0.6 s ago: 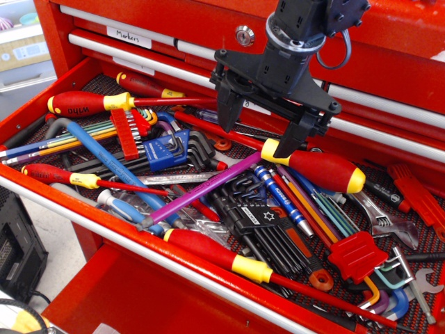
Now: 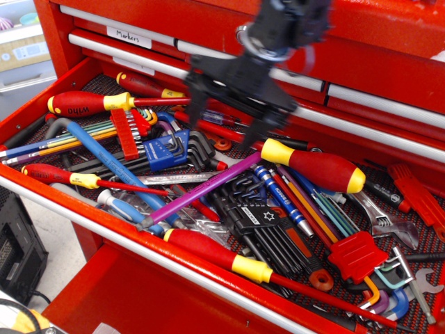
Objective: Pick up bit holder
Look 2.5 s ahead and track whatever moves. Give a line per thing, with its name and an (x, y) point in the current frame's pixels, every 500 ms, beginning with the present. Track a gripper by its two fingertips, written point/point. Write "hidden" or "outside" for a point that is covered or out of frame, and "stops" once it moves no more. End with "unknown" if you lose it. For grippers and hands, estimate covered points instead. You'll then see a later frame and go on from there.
red bit holder: (126, 134) (126, 134) (125, 134) (126, 137) (128, 143) (129, 147)
black gripper: (192, 127)/(243, 150) (151, 125)/(199, 140) (111, 123)/(156, 131) (98, 125)/(138, 129) (105, 130)/(137, 133) (110, 134)/(136, 136)

